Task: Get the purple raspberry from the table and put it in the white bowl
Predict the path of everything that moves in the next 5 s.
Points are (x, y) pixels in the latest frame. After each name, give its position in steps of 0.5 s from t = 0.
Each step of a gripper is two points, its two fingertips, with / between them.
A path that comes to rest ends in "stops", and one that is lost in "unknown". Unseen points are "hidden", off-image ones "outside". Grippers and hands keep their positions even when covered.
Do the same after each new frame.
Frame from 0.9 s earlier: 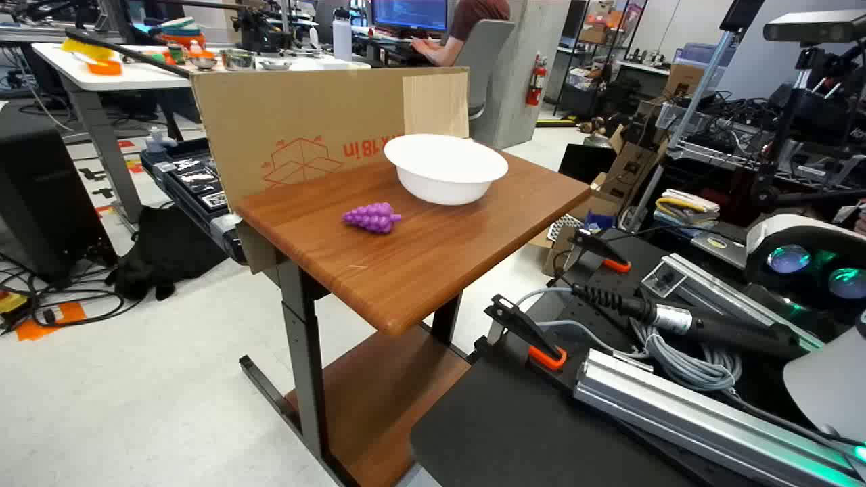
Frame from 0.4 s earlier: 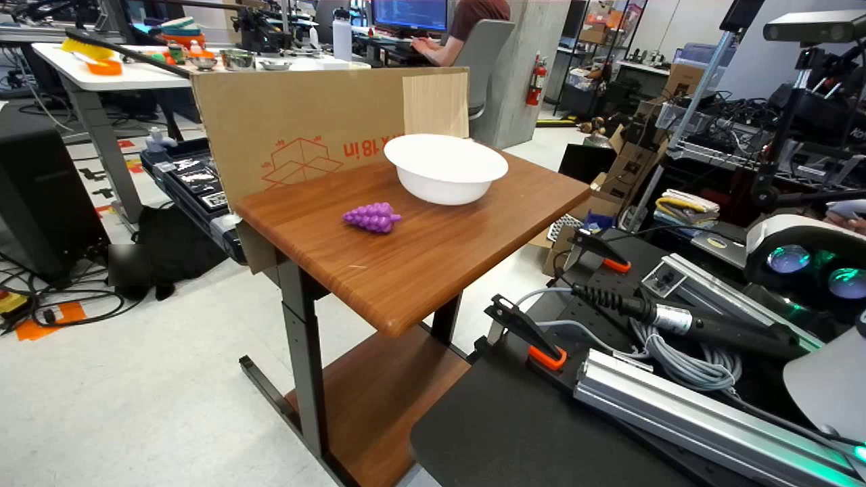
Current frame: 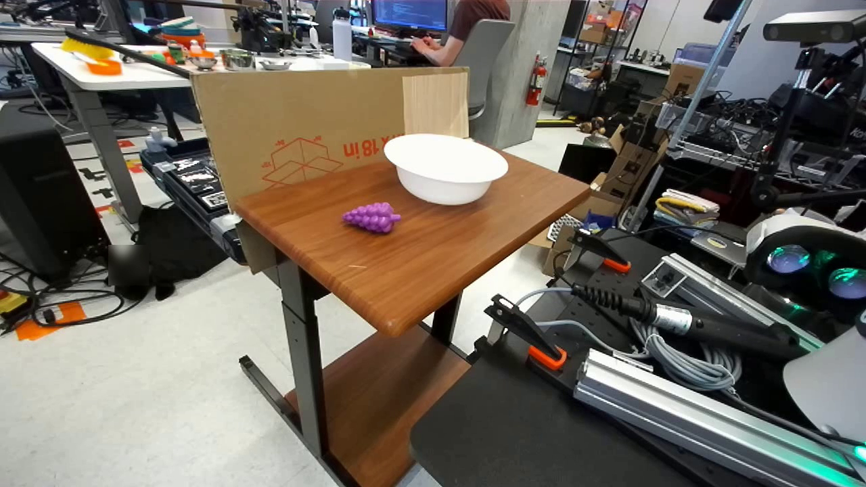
purple toy berry cluster: (372, 218) (372, 218) (372, 218) (372, 218) (372, 218) (372, 218) (372, 218) (372, 218) (372, 218) (378, 214) (392, 125)
gripper: (713, 21)/(720, 20) (601, 12)/(596, 22) (504, 65)/(490, 83) (464, 85)/(445, 104) (448, 89)/(429, 109) (395, 120)/(380, 148) (377, 170)/(359, 197) (372, 201)/(353, 227) (365, 214)/(350, 228) (370, 216)/(360, 222) (375, 128)/(362, 130)

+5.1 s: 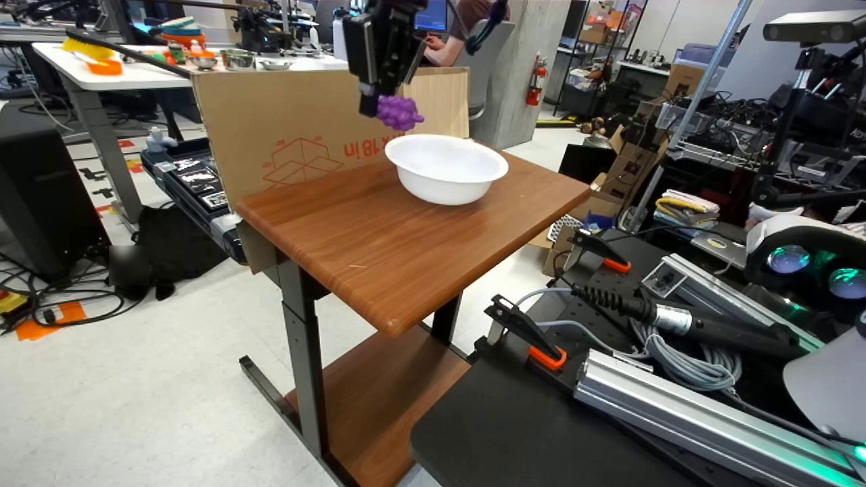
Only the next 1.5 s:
gripper: (384, 114)/(371, 116) (455, 116)/(444, 116) (443, 163)/(431, 165) (444, 156)/(416, 159)

